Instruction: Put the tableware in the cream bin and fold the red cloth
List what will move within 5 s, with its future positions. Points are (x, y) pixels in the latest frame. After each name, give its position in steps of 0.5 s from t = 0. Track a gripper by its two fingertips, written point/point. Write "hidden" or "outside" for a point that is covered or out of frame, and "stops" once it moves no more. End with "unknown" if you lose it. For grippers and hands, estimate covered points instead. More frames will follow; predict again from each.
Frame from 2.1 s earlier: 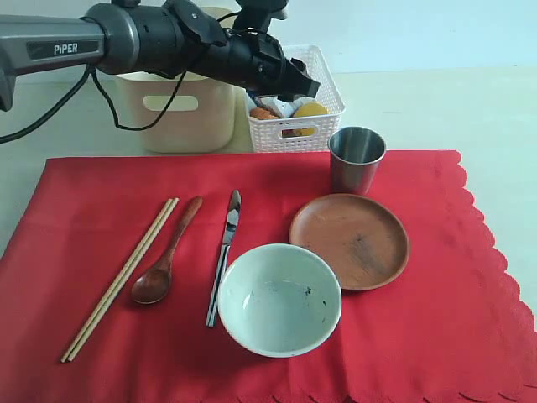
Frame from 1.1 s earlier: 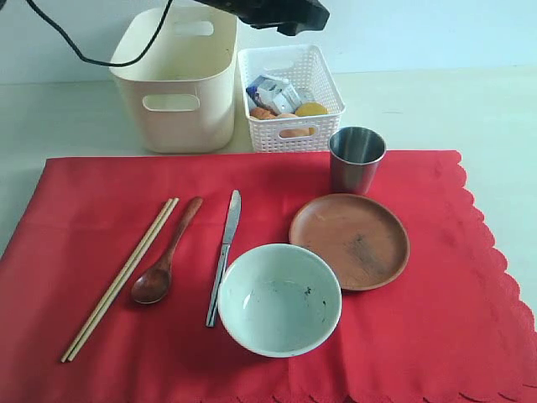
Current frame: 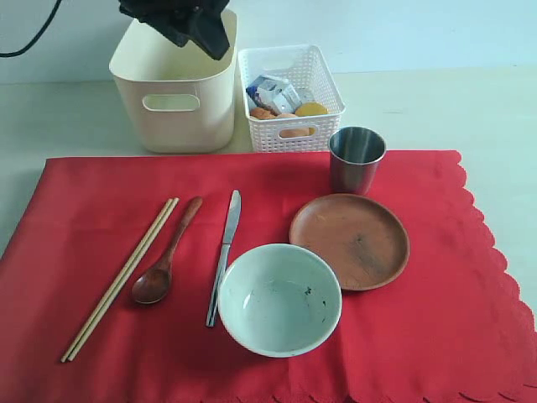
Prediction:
pale green bowl: (279, 300) (279, 300) (279, 300) (279, 300) (279, 300) (279, 300) (279, 300) (266, 287) (266, 287) (265, 283) (259, 263)
robot's left gripper: (188, 40)/(224, 53) (154, 64)/(192, 77) (157, 101)/(193, 114) (190, 164)/(223, 188) (190, 232)/(226, 261) (225, 235)/(262, 265) (222, 252)/(258, 281) (238, 268)/(242, 271) stops

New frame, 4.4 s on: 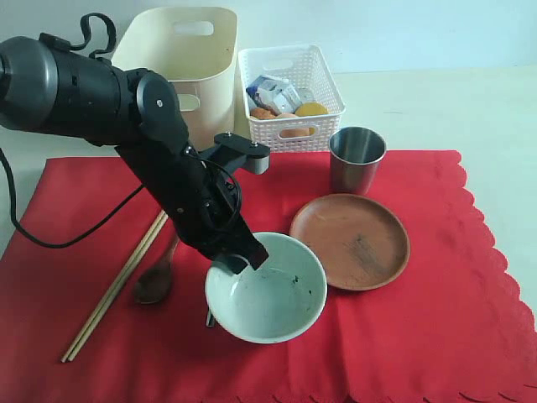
pale green bowl: (266, 287) (260, 267) (254, 248) (242, 216) (206, 138) (209, 77) (206, 45) (204, 13) (180, 0) (184, 11) (188, 22)
robot's left gripper: (239, 268)/(243, 271) (240, 267)/(243, 270) (235, 255)/(238, 257) (223, 190)/(227, 193) (178, 122)/(182, 124) (175, 67)/(179, 68) (213, 18)/(216, 19) outside outside (163, 21)/(166, 19) (165, 36)/(168, 35)

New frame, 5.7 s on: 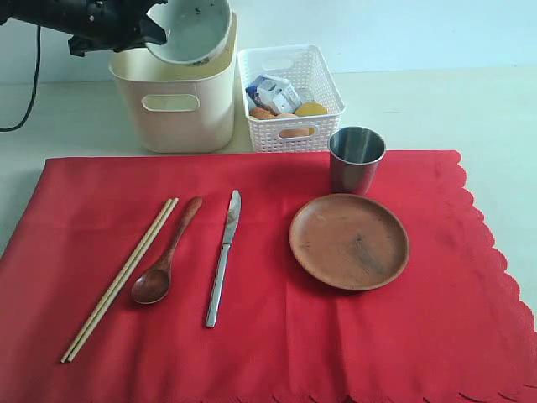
pale green bowl: (189, 28) (197, 55) (191, 88) (186, 115) stops
robot's left gripper: (162, 38)/(166, 35) (156, 39)/(170, 30) (156, 38)/(170, 30) (121, 6)/outside (84, 56)/(85, 56) (115, 138)/(128, 140) (146, 174)/(160, 178) (157, 200)/(171, 206) (166, 211)/(179, 217) (158, 213)/(172, 219) (152, 211)/(178, 222)

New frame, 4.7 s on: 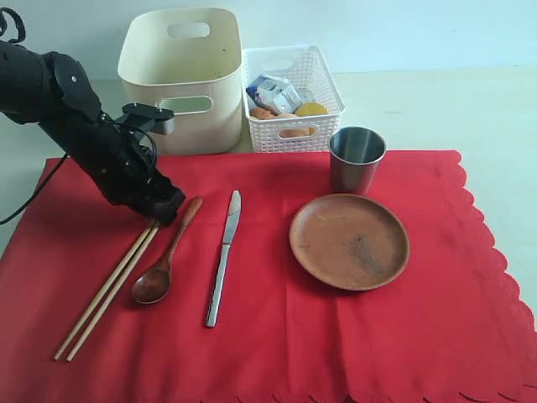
pair of wooden chopsticks: (118, 279) (116, 278) (90, 268) (86, 268) (72, 250) (58, 228) (42, 149) (85, 44) (134, 11) (154, 27) (168, 51)
robot's left gripper: (155, 212)/(175, 221) (151, 214)/(178, 228) (154, 217)/(162, 222) (152, 218)/(157, 221) (147, 211)/(151, 214) (133, 171)/(138, 174) (106, 80)/(111, 83) outside outside outside outside

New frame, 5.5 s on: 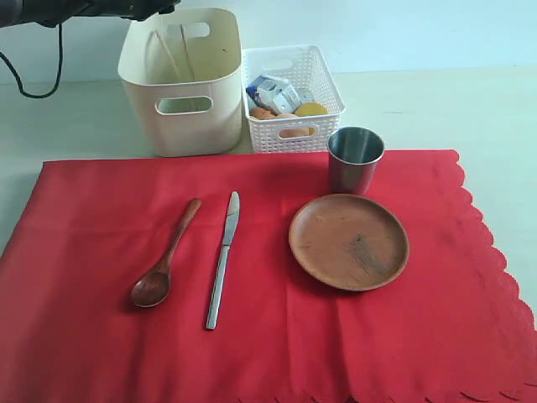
brown wooden spoon: (165, 259) (165, 259) (165, 259) (165, 259) (165, 259) (165, 259) (165, 259) (154, 256) (128, 216) (41, 152) (0, 113)
robot's left gripper: outside outside outside (78, 128)/(111, 125) (137, 207)/(166, 216) (161, 226)/(189, 236) (166, 235)/(194, 244) (177, 238)/(184, 241) (156, 191)/(165, 193) (56, 111)/(67, 114) outside

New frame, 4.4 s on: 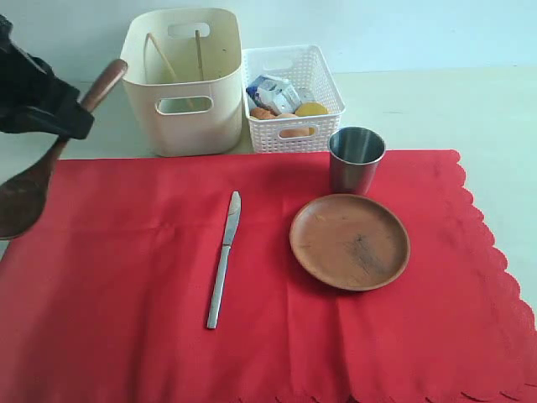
brown wooden spoon: (50, 160) (8, 121) (0, 113) (0, 113) (0, 113) (0, 110) (0, 98) (17, 86) (45, 82) (57, 61) (77, 17)
robot's left gripper: (77, 126)/(87, 129) outside outside outside outside outside outside/(1, 77) (15, 41)/(22, 41) (50, 45)/(56, 43) (50, 25)/(56, 22) outside

